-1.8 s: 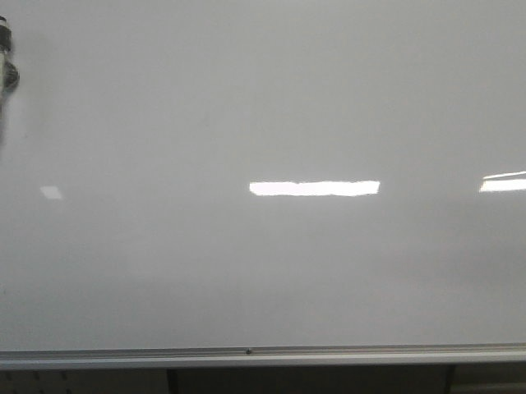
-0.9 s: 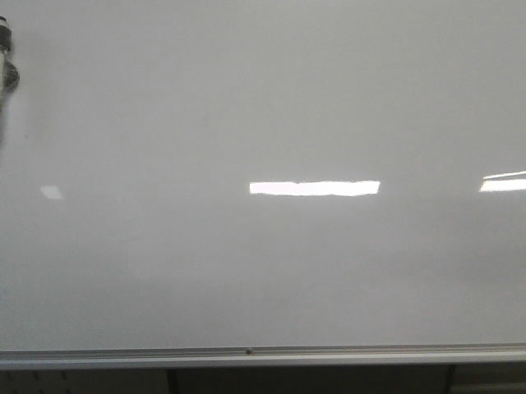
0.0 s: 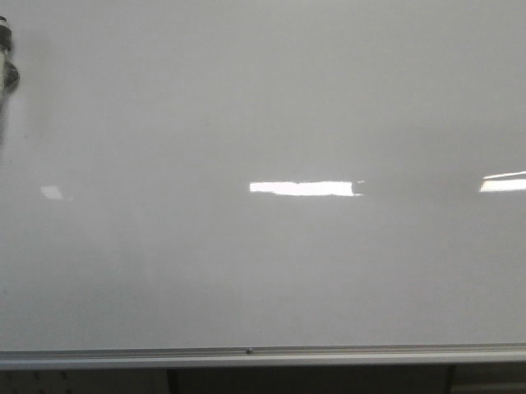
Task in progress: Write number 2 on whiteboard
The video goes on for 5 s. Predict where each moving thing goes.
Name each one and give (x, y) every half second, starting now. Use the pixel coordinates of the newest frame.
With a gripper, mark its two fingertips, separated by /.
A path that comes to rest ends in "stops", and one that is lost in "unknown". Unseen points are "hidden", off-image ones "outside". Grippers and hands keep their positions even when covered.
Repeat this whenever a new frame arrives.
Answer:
black-tipped marker with taped magnet: (2, 79) (2, 79) (2, 79) (2, 79) (2, 79) (2, 79) (2, 79) (2, 79) (2, 77) (2, 13) hidden
left gripper: outside outside outside outside outside outside (8, 64)/(13, 108) (21, 72)/(18, 113) (29, 75)/(14, 113) outside outside

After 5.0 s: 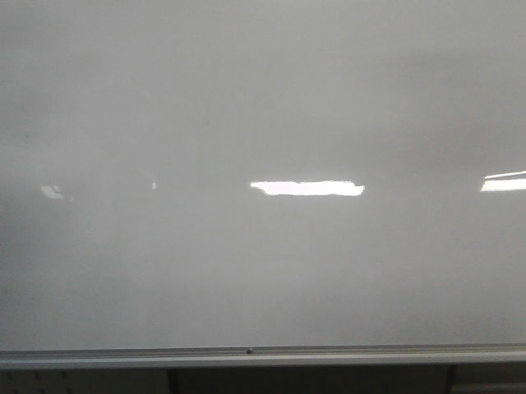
black-tipped marker with taped magnet: hidden (49, 5) (184, 20) (207, 23) (207, 20) (253, 32) (412, 40) (516, 49) (508, 63) (466, 39) (452, 37)
left gripper: outside (59, 49)/(74, 28) (170, 92)/(193, 66) (191, 94)/(213, 69) (191, 91)/(215, 65) (157, 49)/(177, 27) outside outside outside outside outside
right gripper: outside (495, 2)/(503, 2) outside (330, 2)/(342, 3) outside (349, 3)/(372, 12) outside outside outside (498, 22)/(508, 44) (474, 28)/(487, 49)

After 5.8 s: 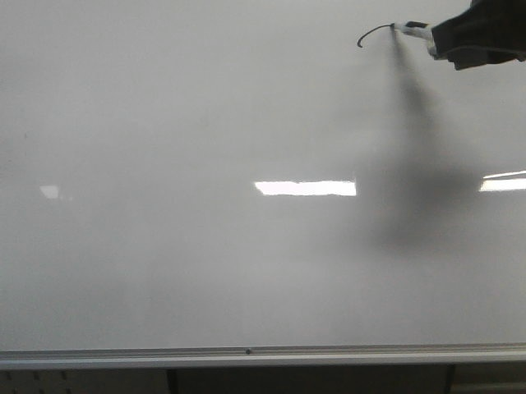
black-tipped marker with taped magnet: (429, 34) (410, 93) (453, 93) (456, 68) (430, 65) (405, 61) (379, 58) hidden hidden (3, 1) hidden
right gripper: (435, 38)/(454, 59) (419, 99)/(438, 125) (462, 102)/(482, 132) (516, 81)/(522, 57) (511, 80)/(510, 47) (506, 79)/(497, 38) (501, 78)/(485, 29) outside outside outside outside

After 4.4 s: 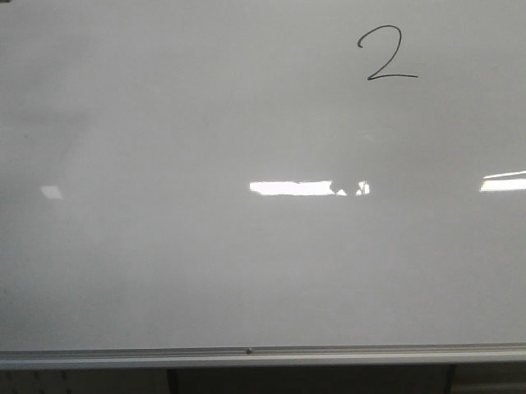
black-tipped marker with taped magnet: (3, 1) hidden hidden (5, 67) (6, 85) stops
left gripper: outside outside outside (28, 85)/(16, 99) (38, 110)/(30, 121) outside outside outside outside outside outside

